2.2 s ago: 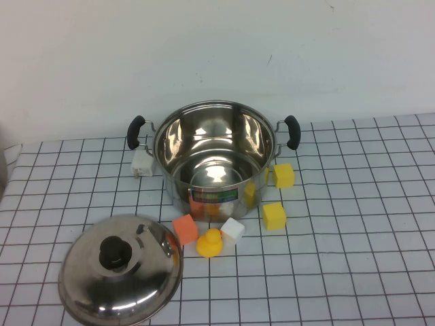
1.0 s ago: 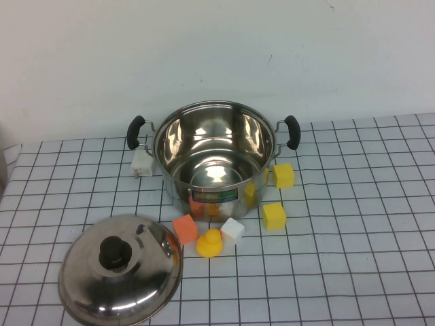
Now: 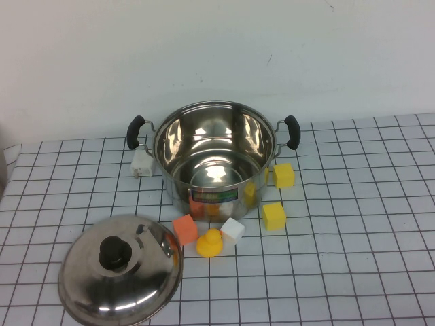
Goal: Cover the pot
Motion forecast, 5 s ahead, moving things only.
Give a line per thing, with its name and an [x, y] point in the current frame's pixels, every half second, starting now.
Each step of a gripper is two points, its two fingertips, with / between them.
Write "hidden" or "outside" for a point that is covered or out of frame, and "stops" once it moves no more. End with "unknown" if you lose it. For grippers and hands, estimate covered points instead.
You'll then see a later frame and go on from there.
steel lid with black knob: [121, 270] [121, 270] [121, 270] [121, 270] [121, 270] [121, 270] [119, 270] [104, 247] [87, 199] [114, 136] [186, 115]
robot's left gripper: outside outside outside [28, 167]/[28, 167] [84, 197]/[101, 200] [95, 236]/[127, 243] [99, 238]/[124, 243] [99, 236]/[117, 239] [52, 167]/[75, 168] [93, 77]/[114, 80] [197, 71]/[214, 79]

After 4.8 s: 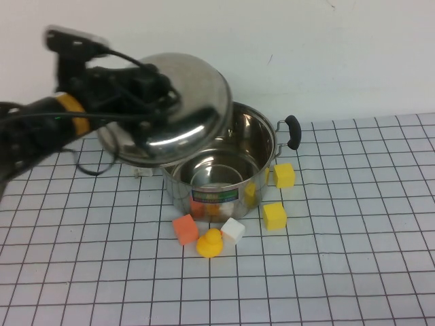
steel lid with black knob: [164, 110] [220, 122] [219, 127] [217, 132] [215, 137] [217, 136] [219, 136] [220, 136] [220, 137] [220, 139] [218, 143]
robot's left gripper: [155, 69]/[173, 75] [221, 85]/[237, 93] [221, 96]/[237, 103] [214, 83]/[231, 88] [216, 104]/[232, 109] [217, 108]/[233, 114] [218, 109]/[233, 116] [221, 110]/[236, 118] [222, 106]/[238, 114] [222, 109]/[238, 116] [221, 111]/[237, 117]

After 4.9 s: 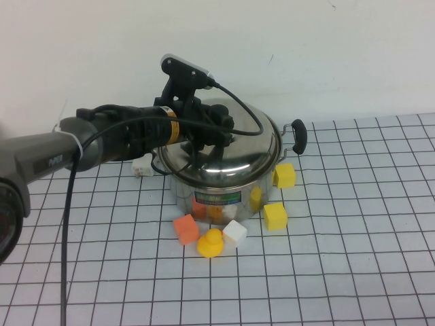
robot's left gripper: [220, 110]/[236, 117] [223, 110]/[243, 119] [199, 33]/[225, 43] outside [24, 65]/[24, 65] [29, 217]/[29, 217] [84, 276]/[84, 276] outside outside outside outside

